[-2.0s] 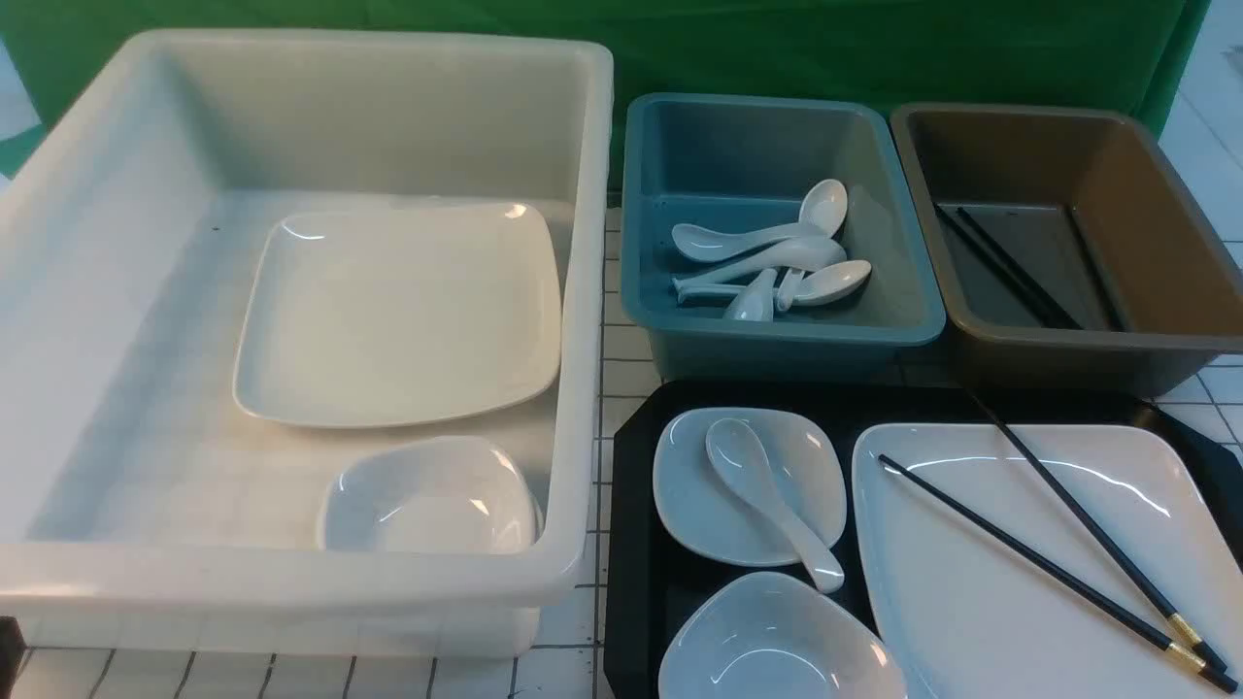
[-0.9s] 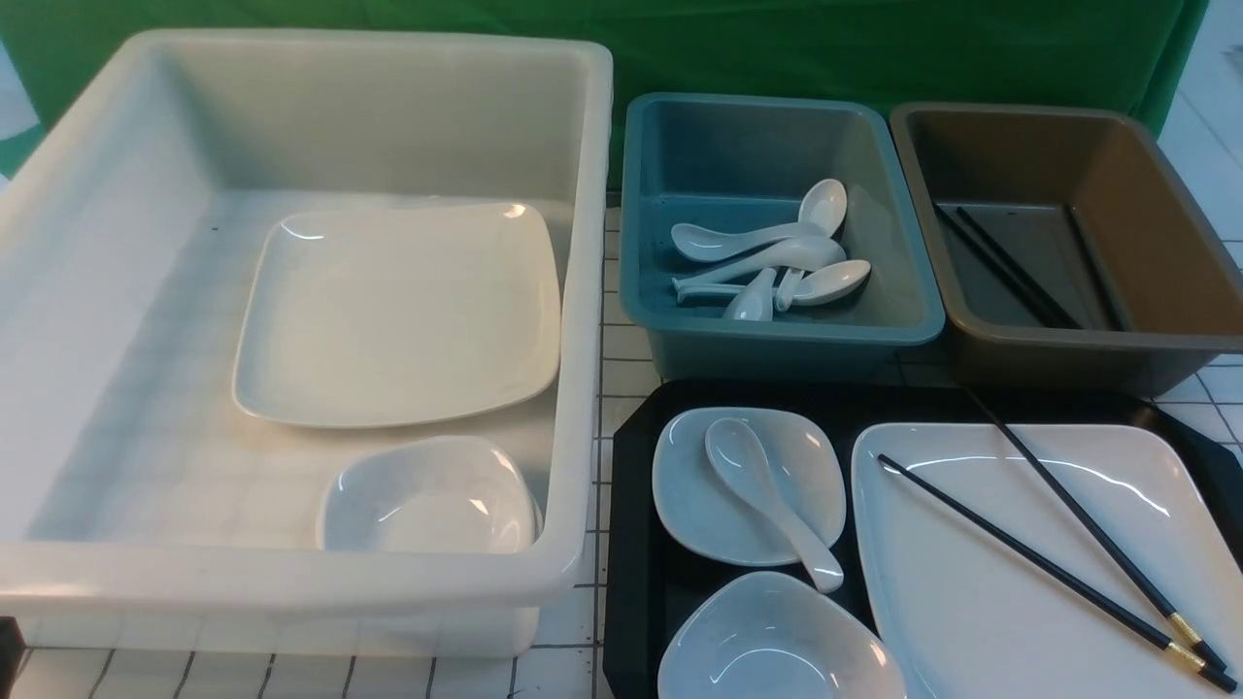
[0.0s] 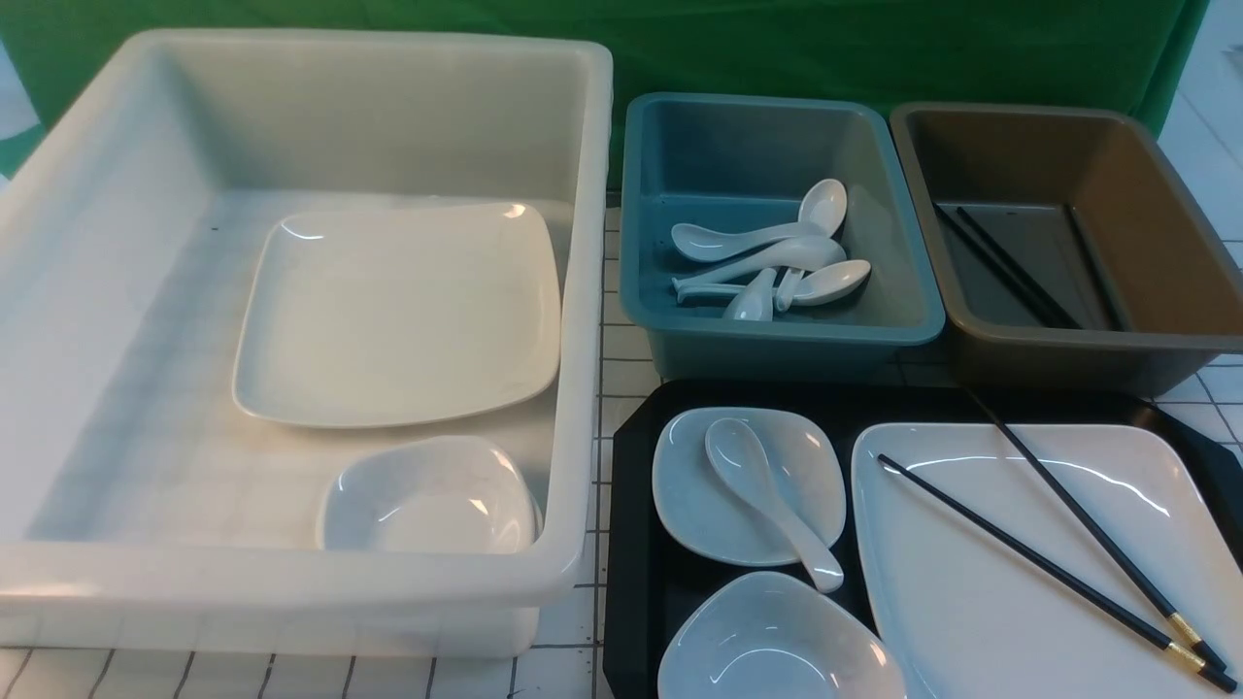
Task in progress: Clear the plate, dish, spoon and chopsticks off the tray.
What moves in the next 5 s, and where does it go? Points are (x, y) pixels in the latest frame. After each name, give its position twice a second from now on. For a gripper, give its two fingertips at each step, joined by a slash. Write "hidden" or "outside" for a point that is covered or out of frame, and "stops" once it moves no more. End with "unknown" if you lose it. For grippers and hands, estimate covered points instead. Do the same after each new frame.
black chopstick with gold band: (1057, 573) (1057, 573) (1057, 573) (1057, 573) (1057, 573) (1054, 570) (1047, 563) (1075, 519) (1110, 276) (1074, 119) (1022, 169)
black chopstick with gold band: (1103, 538) (1103, 538) (1103, 538) (1103, 538) (1103, 538) (1090, 540) (1059, 546) (1082, 509) (1115, 271) (1079, 117) (1026, 165)
robot's left gripper: outside outside outside (219, 397)/(220, 396) (578, 483)/(579, 483) (655, 489)/(656, 490) (654, 488)/(656, 489) (656, 486)/(657, 487) (745, 305)/(746, 305) (803, 116)/(804, 116) (773, 87)/(774, 86)
robot's right gripper: outside outside outside outside (1119, 525)/(1149, 517) (1010, 522)/(1092, 479) (1017, 561)/(1062, 541) (1037, 610)/(1056, 600) (1070, 245)/(1093, 236) (1031, 101)/(1052, 96) (995, 175)/(1014, 170)

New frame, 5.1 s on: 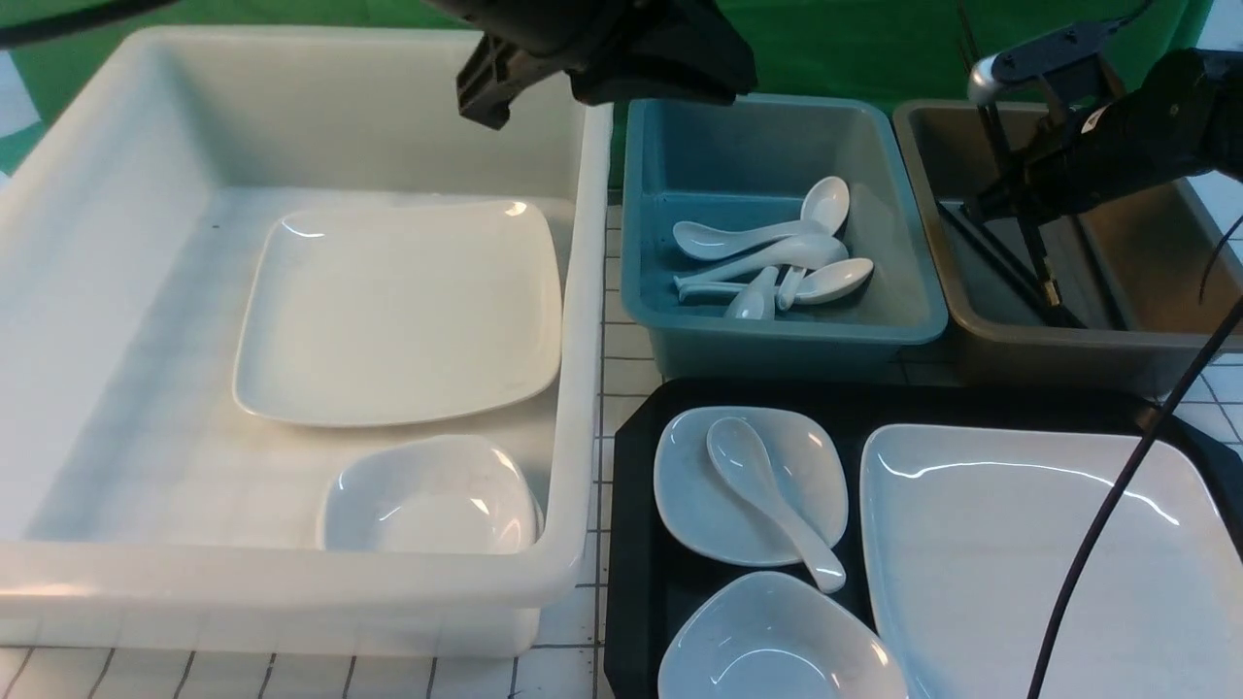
black chopstick with gold band: (1012, 179) (1006, 272) stops
black chopstick with gold band: (1016, 175) (1014, 272) stops
white soup spoon: (769, 497) (769, 497) (769, 497) (769, 497) (769, 497) (773, 501) (780, 497) (792, 457) (792, 374) (771, 169) (737, 206)
robot's left gripper: (765, 68)/(766, 67) (768, 44)/(769, 43) (729, 252)/(730, 252) (809, 488)/(824, 489) (788, 533)/(879, 525) (786, 546)/(862, 531) (799, 562)/(812, 560) (822, 490)/(836, 490) (842, 406)/(856, 406) (796, 146)/(812, 144) (741, 231)/(814, 228)
robot's right gripper: (993, 185)/(1011, 180) (971, 211)/(1033, 195) (1126, 122)/(1131, 121) outside outside stops

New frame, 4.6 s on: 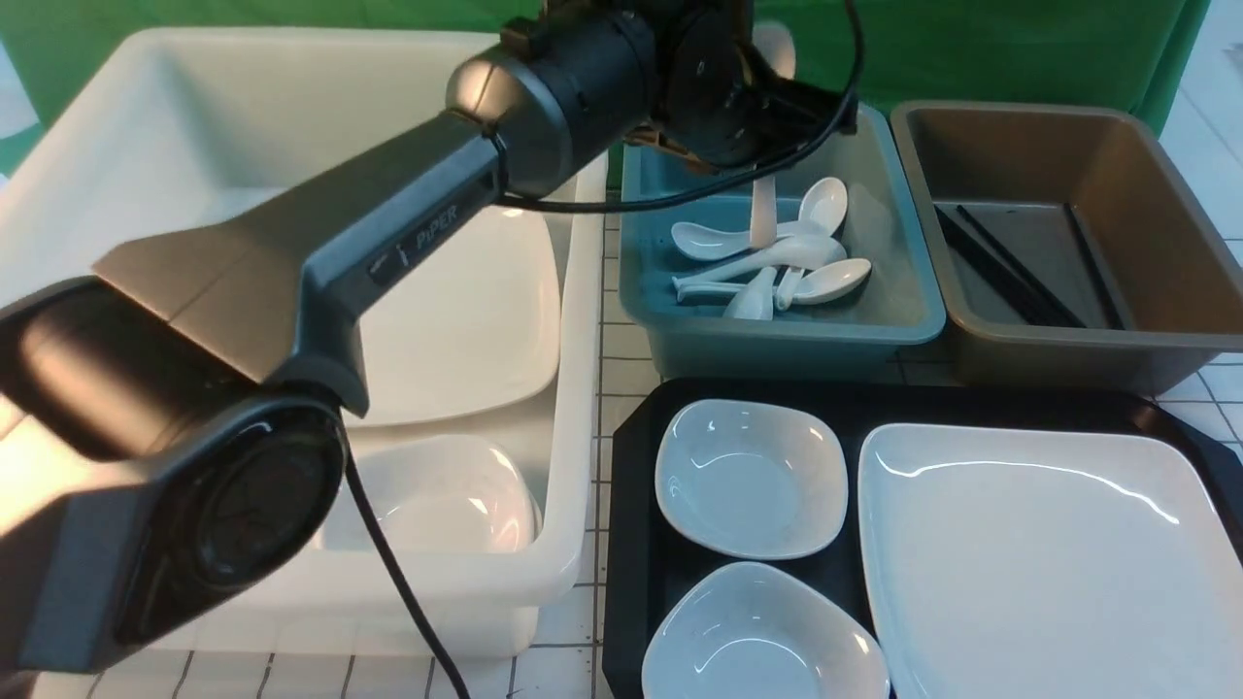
white soup spoon: (767, 128) (730, 225) (707, 284) hidden hidden hidden hidden hidden hidden (707, 284) hidden
small white dish: (763, 652) (763, 652) (763, 652) (763, 652) (763, 652) (776, 651) (786, 632) (702, 548) (562, 428) (422, 309) (424, 379)
robot's left gripper: (776, 161)/(802, 158) (781, 238)/(827, 238) (802, 549)/(806, 552) (731, 580)/(805, 625) (711, 617)/(789, 669) (737, 634)/(757, 649) (766, 584)/(770, 587) (804, 540)/(808, 542) (807, 358)/(812, 359) (377, 260)/(381, 258) (365, 462)/(375, 458)

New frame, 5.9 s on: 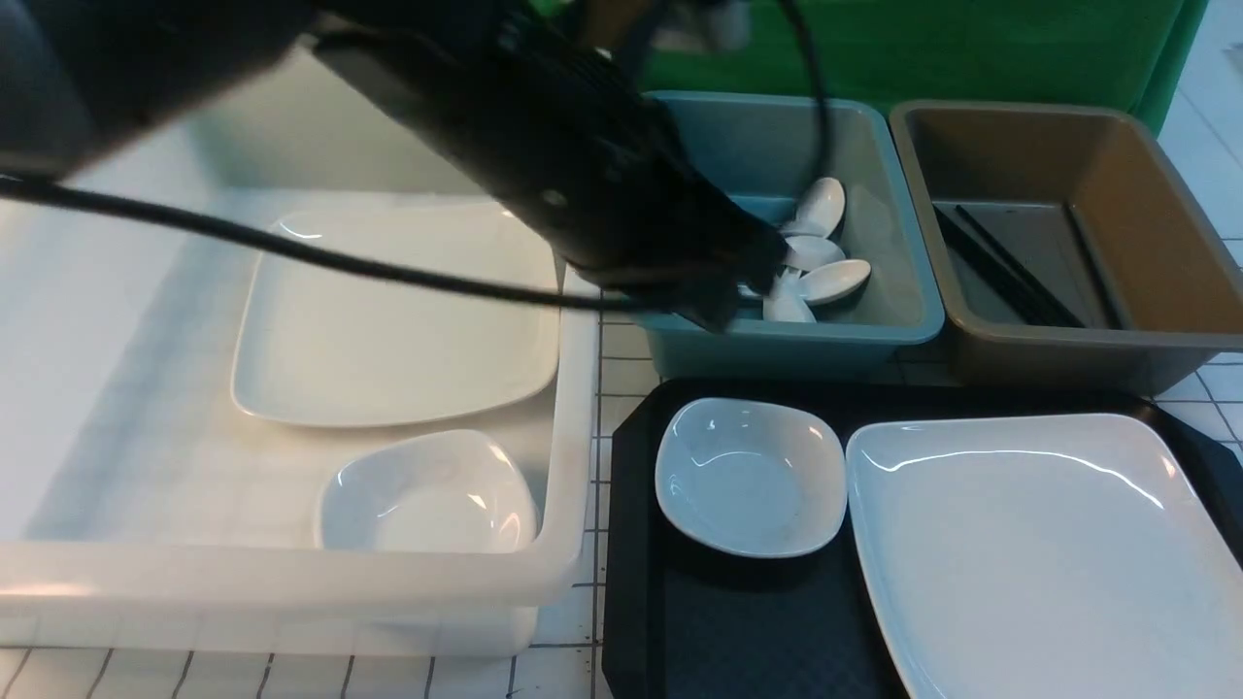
small white dish: (750, 478) (748, 476) (747, 475) (737, 448) (694, 319) (651, 190) (570, 300) (490, 409) (425, 497) stops
robot's left gripper: (749, 314)/(752, 315) (782, 517)/(831, 587) (770, 525)/(815, 607) (780, 550)/(784, 560) (824, 469)/(827, 471) (727, 218)/(729, 220) (482, 382)/(484, 384) (473, 460)/(502, 483) (482, 430)/(545, 470) (865, 269)/(868, 269) (858, 429)/(931, 432)

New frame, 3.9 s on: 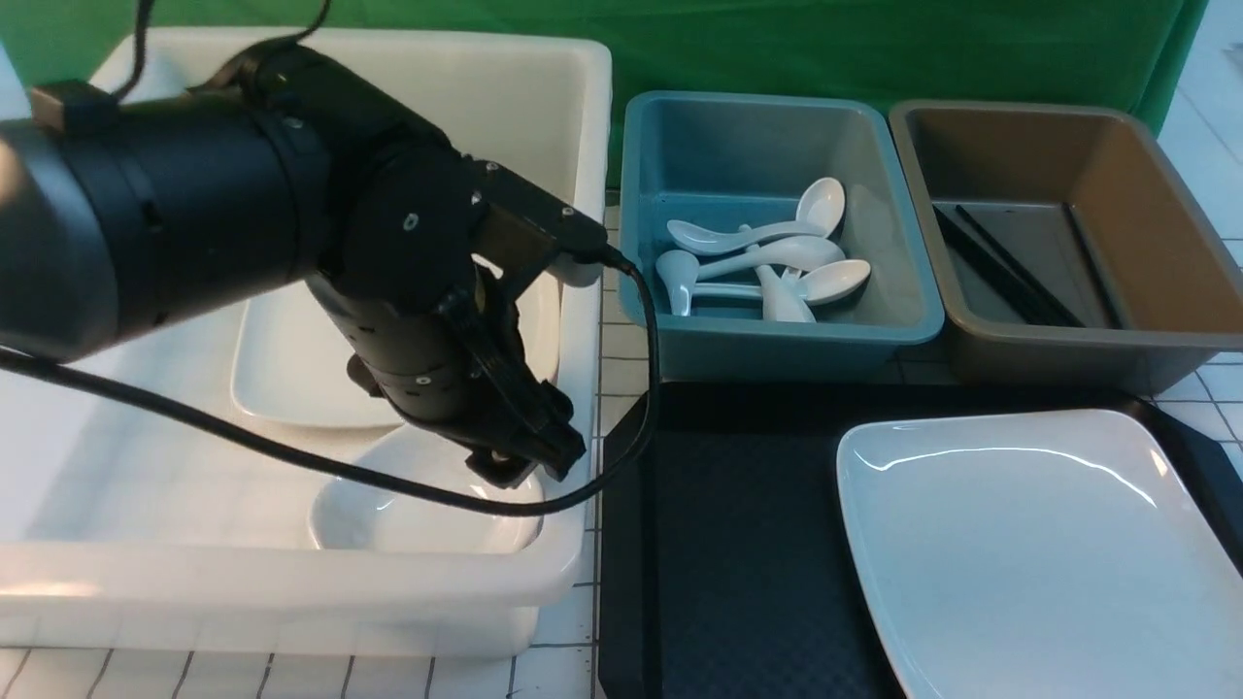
large white rectangular plate: (1049, 567) (1049, 567) (1049, 567) (1049, 567) (1049, 567) (1057, 581) (981, 529) (905, 476) (854, 452) (811, 421) (836, 331)
robot's left gripper: (479, 436)/(545, 480) (799, 246)/(802, 245) (868, 421)/(927, 423) (850, 454)/(919, 457) (869, 464)/(931, 467) (892, 478)/(908, 481) (885, 380)/(889, 382) (867, 277)/(868, 278) (835, 251)/(836, 251) (828, 194)/(830, 195) (834, 140)/(836, 141)

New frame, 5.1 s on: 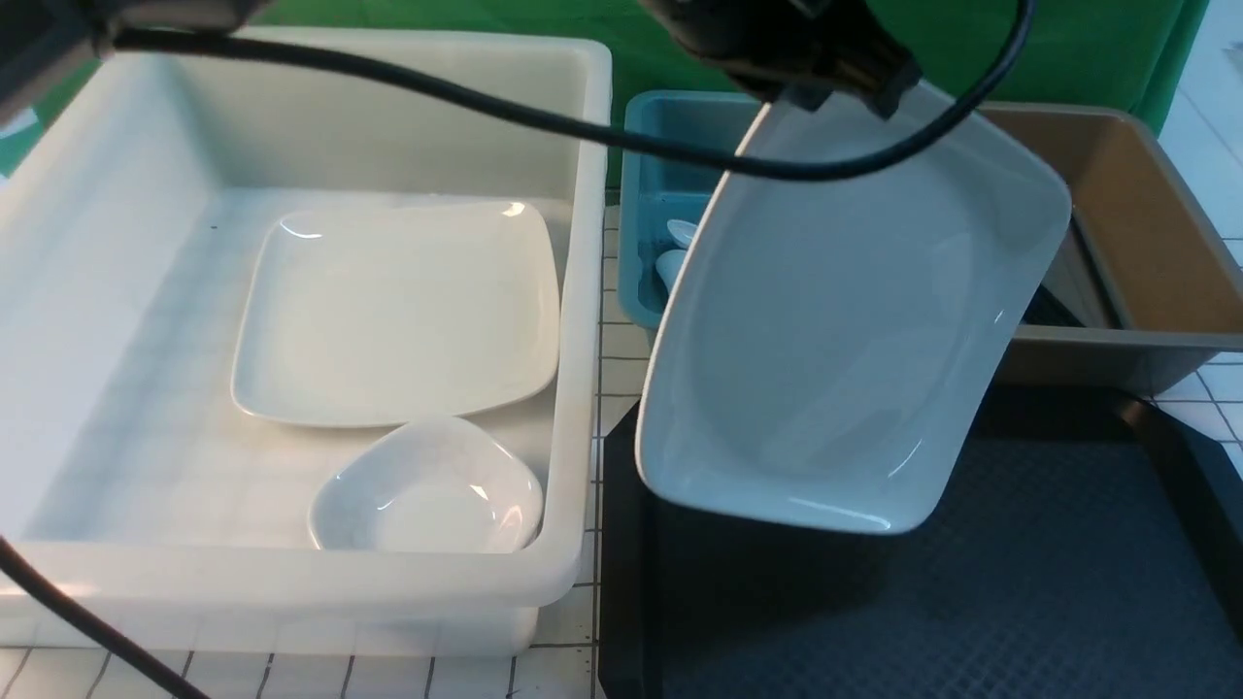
large white rectangular plate: (845, 311) (590, 178) (336, 45) (289, 109) (353, 204) (371, 243) (379, 293) (384, 302) stops
robot's left gripper: (848, 91)/(850, 92) outside outside outside (251, 25)/(253, 24) (259, 88)/(261, 87) (271, 177)/(273, 176) (272, 187)/(283, 184) (234, 126)/(275, 118) outside outside

